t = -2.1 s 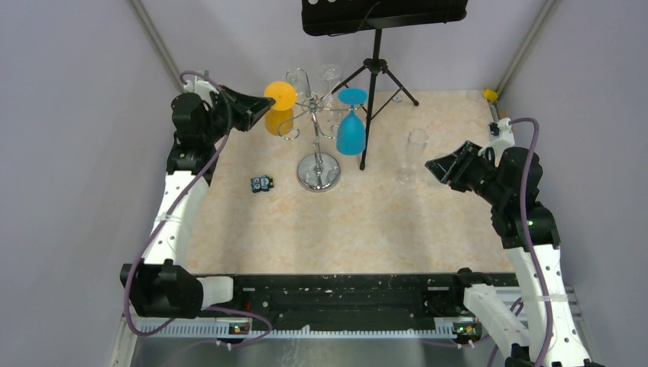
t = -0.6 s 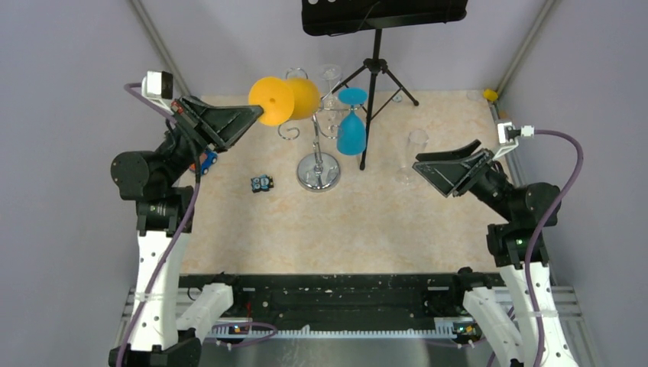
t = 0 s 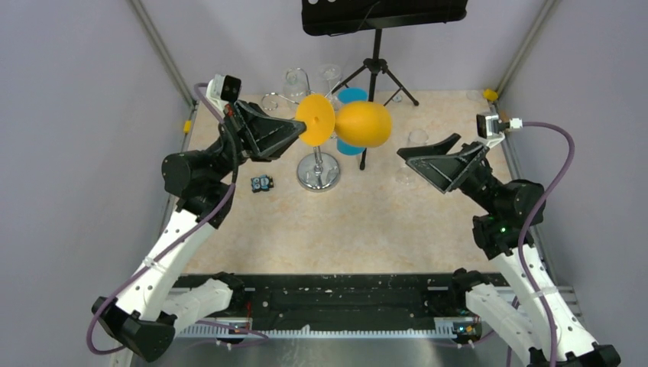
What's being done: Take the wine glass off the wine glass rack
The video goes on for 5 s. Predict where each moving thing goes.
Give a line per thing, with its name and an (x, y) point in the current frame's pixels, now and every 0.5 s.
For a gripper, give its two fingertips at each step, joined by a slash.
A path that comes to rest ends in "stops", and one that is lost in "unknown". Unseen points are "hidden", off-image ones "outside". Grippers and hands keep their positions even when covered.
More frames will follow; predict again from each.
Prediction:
orange wine glass: (350, 123) (362, 132) (376, 128) (394, 120) (424, 101) hidden (487, 152) (476, 159) (473, 166) stops
robot's left gripper: (304, 123)/(304, 123) (308, 128)/(308, 128) (312, 132)/(312, 132) (323, 136)/(307, 136) (308, 144)/(316, 147) (302, 153)/(317, 157) (301, 155)/(316, 161) (305, 162)/(319, 168) (306, 165)/(320, 170) (302, 164)/(316, 170) (296, 162)/(311, 166)
robot's right gripper: (408, 157)/(399, 150) (399, 151)/(387, 142) (405, 156)/(405, 155) (412, 155)/(412, 155) (455, 109)/(455, 109) (481, 128)/(481, 128) (480, 142)/(480, 142) (466, 149)/(466, 149) (465, 157)/(466, 157) (466, 147)/(475, 147) (413, 128)/(424, 130)

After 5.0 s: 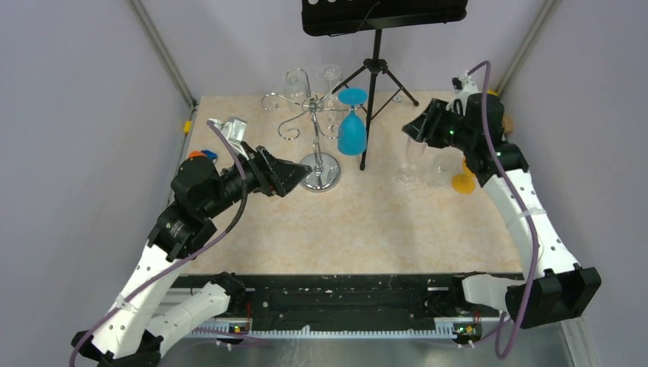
blue wine glass: (351, 125) (351, 125) (353, 123) (357, 118) (357, 121) (348, 123) (350, 120) (360, 112) (360, 113) (352, 116) (342, 106)
robot's left gripper: (295, 161)/(311, 166) (286, 161)/(302, 165) (280, 159)/(298, 162) (277, 159)/(296, 161) (272, 158)/(291, 161) stops
robot's right gripper: (405, 127)/(415, 130) (369, 104)/(375, 112) (364, 92)/(368, 99) (362, 88)/(362, 88) (364, 83)/(366, 87) (359, 93)/(366, 102) (359, 93)/(360, 95) (360, 89)/(360, 89) (367, 88)/(367, 88) (355, 93)/(355, 93) (349, 81)/(349, 81)

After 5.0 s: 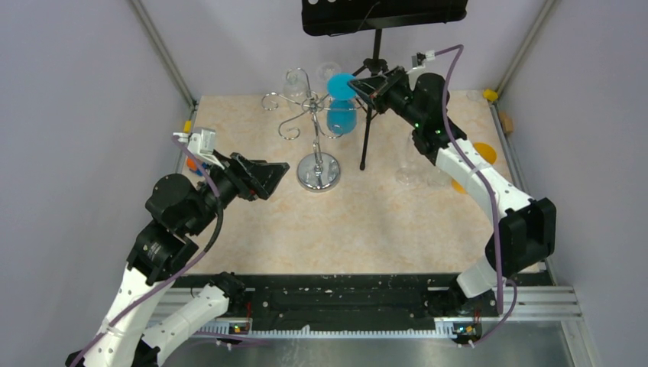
blue wine glass: (341, 106) (353, 101) (387, 103) (403, 128) (400, 151) (399, 162) (396, 171) (389, 174) (390, 174) (398, 194) (394, 201)
robot's left gripper: (269, 160)/(289, 162) (269, 160)/(289, 164) (296, 160)/(310, 167) (324, 159)/(331, 163) (348, 159)/(355, 158) (371, 168)/(367, 165) (368, 179)/(366, 178) (366, 175)/(366, 175) (389, 183)/(389, 183) (403, 205)/(403, 205) (401, 214)/(401, 214)
robot's right gripper: (349, 83)/(349, 83) (362, 81)/(362, 81) (402, 87)/(402, 87) (432, 115)/(432, 115) (430, 140)/(430, 140) (438, 146)/(438, 146) (450, 155)/(450, 155) (460, 156)/(450, 166) (484, 182)/(490, 193) (490, 191)/(499, 201) (497, 197)/(506, 207)

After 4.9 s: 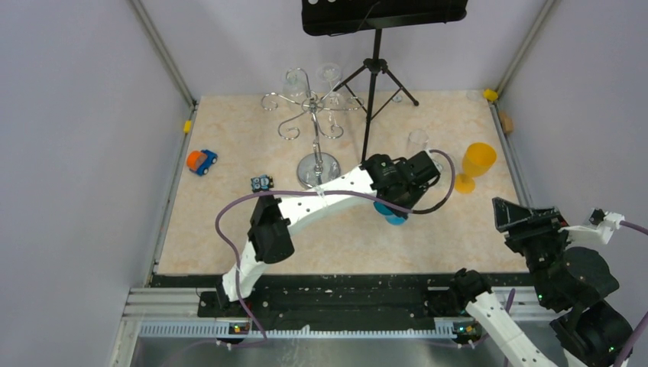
blue wine glass: (394, 201) (395, 201) (397, 200) (400, 200) (402, 200) (402, 200) (402, 200) (402, 200) (406, 197) (450, 197) (480, 202)
robot's left gripper: (400, 214)/(400, 214) (399, 215)/(399, 215) (390, 213)/(393, 217) (395, 205)/(402, 215) (410, 187)/(422, 202) (351, 128)/(380, 149) (261, 82)/(294, 81) (247, 86)/(272, 78) stops
robot's right gripper: (497, 197)/(505, 206) (494, 198)/(502, 206) (486, 196)/(494, 203) (484, 194)/(492, 201) (479, 192)/(490, 200) (448, 184)/(464, 192) (432, 181)/(450, 187) (415, 189)/(425, 191) (419, 190)/(419, 190) (471, 191)/(471, 191) (495, 195)/(503, 199)

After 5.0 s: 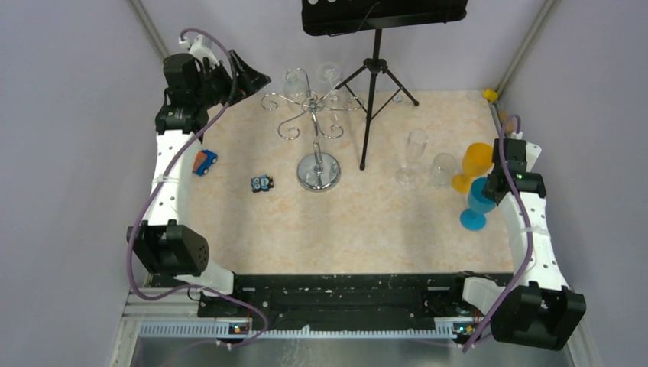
robot's left gripper: (249, 88)/(268, 77) (248, 85)/(268, 75) (264, 80)/(275, 70) (279, 74)/(281, 68) (282, 73)/(283, 69) (286, 76)/(286, 75) (285, 70)/(285, 70) (286, 64)/(286, 64) (296, 68)/(296, 68) (297, 75)/(297, 75) (287, 83)/(287, 83)
robot's right gripper: (495, 195)/(503, 199) (497, 188)/(512, 195) (476, 147)/(489, 155) (444, 143)/(452, 148) (449, 143)/(456, 148) stops

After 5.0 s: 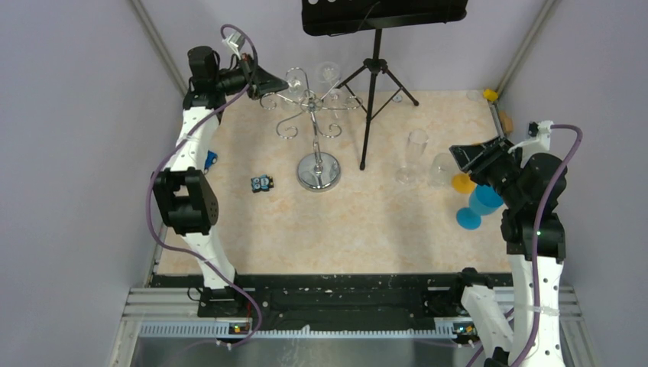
clear short-stemmed glass: (291, 94) (272, 94) (242, 76) (279, 71) (337, 97) (381, 116) (394, 124) (398, 128) (414, 121) (424, 165) (434, 192)
robot's left gripper: (286, 83)/(286, 83) (265, 82)/(265, 82) (231, 66)/(231, 66) (248, 55)/(248, 55) (315, 88)/(315, 88) (359, 104)/(359, 104) (365, 109)/(365, 109) (366, 114)/(357, 108) (342, 121)/(336, 125) (317, 123)/(337, 135) (317, 131)/(337, 148)
robot's right gripper: (452, 146)/(459, 151) (449, 145)/(460, 153) (436, 150)/(450, 156) (429, 149)/(437, 153) (440, 147)/(439, 142) (423, 144)/(411, 135) (414, 144)/(410, 140) (416, 147)/(416, 147) (423, 134)/(423, 134) (417, 169)/(417, 169) (428, 190)/(428, 190)

